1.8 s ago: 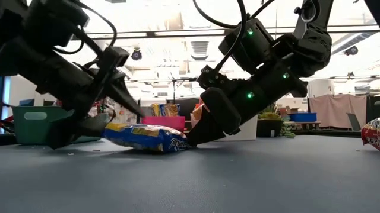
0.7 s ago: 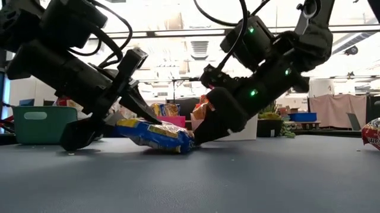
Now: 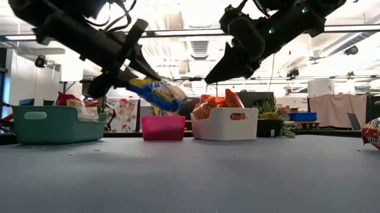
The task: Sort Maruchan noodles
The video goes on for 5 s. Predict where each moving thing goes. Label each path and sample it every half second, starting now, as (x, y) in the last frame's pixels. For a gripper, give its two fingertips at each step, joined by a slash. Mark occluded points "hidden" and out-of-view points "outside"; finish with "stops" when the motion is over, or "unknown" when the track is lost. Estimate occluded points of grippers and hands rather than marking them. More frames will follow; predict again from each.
blue Maruchan ramen packet: (157, 95) (154, 98) (159, 102) (161, 110) (160, 113) (157, 115) (155, 118) hidden hidden hidden hidden
robot's left gripper: (154, 87)/(159, 81) (149, 91)/(154, 87) (158, 91)/(163, 89) (159, 100)/(166, 97) (150, 84)/(159, 82) (142, 40)/(147, 38) outside outside outside (103, 15)/(106, 10) (78, 53)/(80, 44)
robot's right gripper: (206, 82)/(206, 82) (209, 84)/(209, 84) (209, 84)/(209, 84) (209, 85)/(209, 85) (209, 84)/(209, 84) (188, 65)/(188, 65) (150, 76)/(150, 76) (136, 99)/(136, 99) (156, 113)/(156, 113) (163, 94)/(163, 94) (188, 66)/(188, 66)

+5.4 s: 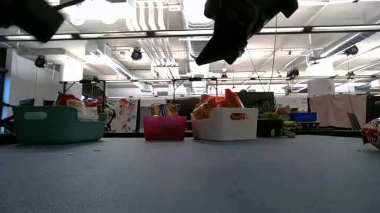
blue Maruchan ramen packet: hidden hidden hidden hidden (5, 145) (27, 144) (63, 143) (105, 142) (115, 141) stops
robot's left gripper: outside outside outside outside (103, 90)/(103, 90) (63, 108)/(63, 108) outside (86, 98)/(86, 98) (124, 81)/(124, 81) (110, 108)/(110, 108) (92, 119)/(95, 115)
robot's right gripper: (197, 62)/(197, 62) (202, 62)/(202, 62) (197, 54)/(197, 55) (197, 55)/(197, 55) (207, 65)/(207, 65) (217, 78)/(217, 78) (221, 83)/(221, 83) (219, 84)/(219, 84) (213, 104)/(213, 104) (187, 98)/(187, 98) (167, 93)/(168, 97)

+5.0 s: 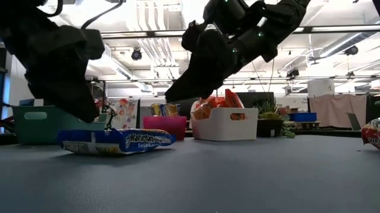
blue Maruchan ramen packet: (115, 141) (115, 140) (116, 134) (115, 132) (115, 132) (114, 130) (119, 116) (134, 87) (145, 76) (153, 92) (160, 99)
robot's left gripper: (91, 120)/(95, 116) (89, 122)/(98, 112) (82, 126)/(99, 112) (93, 125)/(113, 110) (108, 139)/(129, 123) (115, 134)/(122, 129) (121, 111)/(124, 107) (135, 85)/(138, 82) (148, 68)/(150, 67) (153, 88)/(155, 86) (159, 93)/(161, 92)
robot's right gripper: (167, 94)/(167, 98) (162, 123)/(162, 124) (165, 147)/(165, 147) (164, 147)/(164, 147) (164, 147)/(164, 147) (163, 131)/(163, 131) (172, 82)/(172, 85) (190, 46)/(189, 50) (202, 17)/(201, 21) (208, 22)/(207, 26) (208, 22)/(207, 26)

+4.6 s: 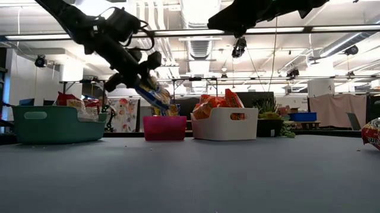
blue Maruchan ramen packet: (154, 95) (161, 99) (162, 102) (163, 104) (162, 104) (165, 108) stops
red and yellow ramen packet: (376, 134) (376, 134) (376, 134) (376, 134) (376, 134) (376, 134) (376, 134) (376, 134) (376, 134) (376, 134) (350, 133)
robot's left gripper: (152, 89)/(154, 88) (160, 95)/(162, 94) (160, 99)/(162, 98) (158, 102)/(165, 98) (150, 100)/(161, 96) (151, 104)/(159, 100) (150, 100)/(158, 97) (168, 84)/(172, 82) (177, 42)/(179, 40) (174, 27)/(176, 24) (171, 21)/(173, 17)
robot's right gripper: (208, 22)/(207, 26) (208, 22)/(207, 26) (208, 22)/(207, 26) (208, 22)/(207, 26) (208, 26)/(208, 29) (208, 26)/(208, 29) (209, 29)/(209, 32) (210, 31)/(210, 35) (247, 52)/(247, 53) outside outside

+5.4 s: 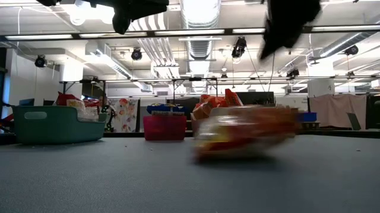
red and yellow ramen packet: (245, 132) (190, 133) (195, 133) (199, 133) (198, 133) (196, 134) (185, 134) (165, 123) (153, 120) (150, 122) (157, 129)
robot's left gripper: (166, 8)/(167, 4) (163, 37)/(162, 34) (154, 89)/(151, 88) (151, 131)/(149, 131) (157, 139)/(155, 138) (156, 139)/(154, 139) (150, 137)/(148, 136) (149, 110)/(148, 110) (125, 77)/(124, 77) (124, 75)/(123, 75) (136, 98)/(135, 98)
robot's right gripper: (264, 62)/(264, 62) (257, 48)/(257, 48) (230, 80)/(239, 93) (200, 102)/(219, 125) (193, 101)/(208, 124) (199, 112)/(205, 122) (199, 113)/(201, 116) (193, 102)/(193, 103) (173, 82)/(173, 82) (185, 100)/(185, 100) (207, 111)/(208, 111)

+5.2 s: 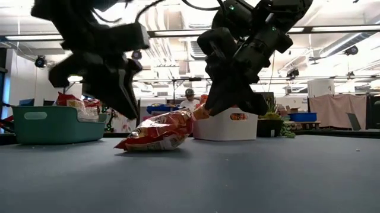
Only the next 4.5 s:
red and yellow ramen packet: (159, 131) (160, 132) (161, 132) (161, 131) (160, 129) (158, 127) (156, 124) (153, 120) (132, 86) (110, 52)
robot's left gripper: (136, 115)/(134, 116) (141, 132)/(140, 133) (142, 132)/(141, 133) (143, 132)/(142, 133) (144, 131)/(142, 132) (136, 121)/(134, 122) (135, 81)/(134, 81) (123, 35)/(123, 35) (112, 16)/(113, 16) (100, 10)/(101, 9)
robot's right gripper: (208, 108)/(210, 112) (185, 105)/(201, 126) (177, 111)/(195, 131) (165, 114)/(178, 132) (167, 117)/(173, 125) (167, 116)/(173, 124) (167, 117)/(172, 124) (160, 105)/(165, 113) (147, 75)/(150, 81) (125, 34)/(129, 38)

